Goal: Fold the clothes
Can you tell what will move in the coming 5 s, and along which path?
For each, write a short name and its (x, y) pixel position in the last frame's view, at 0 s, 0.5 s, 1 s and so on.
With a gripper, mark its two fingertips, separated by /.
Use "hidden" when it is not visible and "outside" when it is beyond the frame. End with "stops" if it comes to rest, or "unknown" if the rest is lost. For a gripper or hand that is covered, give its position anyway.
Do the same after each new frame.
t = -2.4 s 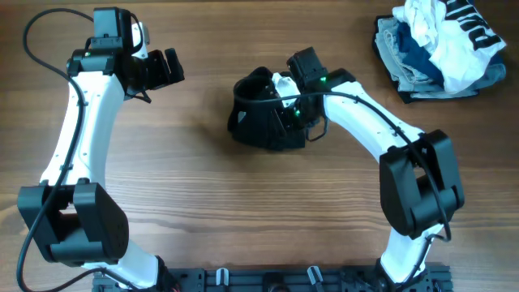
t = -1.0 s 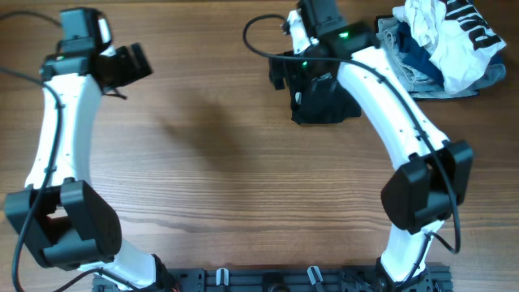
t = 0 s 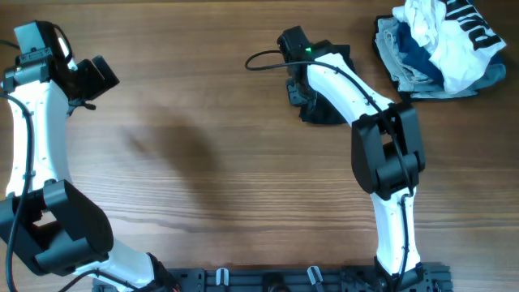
black folded garment: (324, 85) (329, 79) (385, 28) (504, 12) (478, 10) (463, 12) (462, 17) (455, 22) (449, 25) (446, 27) (443, 30)
robot's left gripper: (76, 101)/(112, 78) (80, 103)/(115, 80) (82, 102)/(116, 79) (84, 101)/(119, 78) (84, 95)/(118, 71) stops
robot's right gripper: (311, 98)/(312, 98) (320, 86)/(321, 86) (402, 11)/(404, 10) outside outside (451, 2)/(452, 1) (444, 23)/(450, 19) (410, 24)/(440, 8) outside (423, 13)/(452, 18) (417, 14)/(451, 20)

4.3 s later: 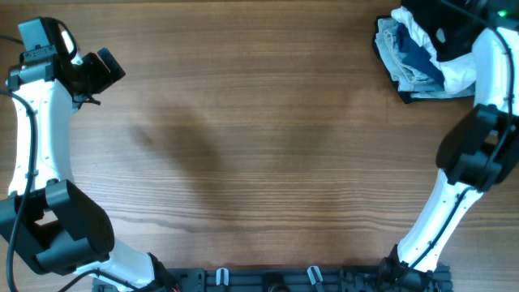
robot's right gripper: outside/(467, 2) (419, 15)/(447, 20) outside/(475, 2) outside (405, 23)/(437, 53) (389, 44)/(425, 66) (373, 8)/(420, 4) (370, 78)/(422, 61) (365, 138)/(411, 129) (361, 151)/(404, 143) (361, 153)/(404, 146)

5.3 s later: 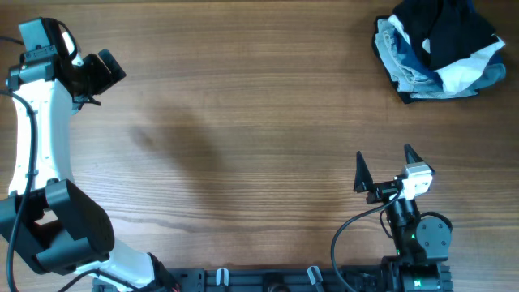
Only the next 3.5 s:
robot's left gripper: (87, 94)/(120, 70) (86, 92)/(120, 68) (79, 58)/(125, 43) (118, 123)/(162, 123) (126, 147)/(169, 148) (125, 157)/(166, 153) stops

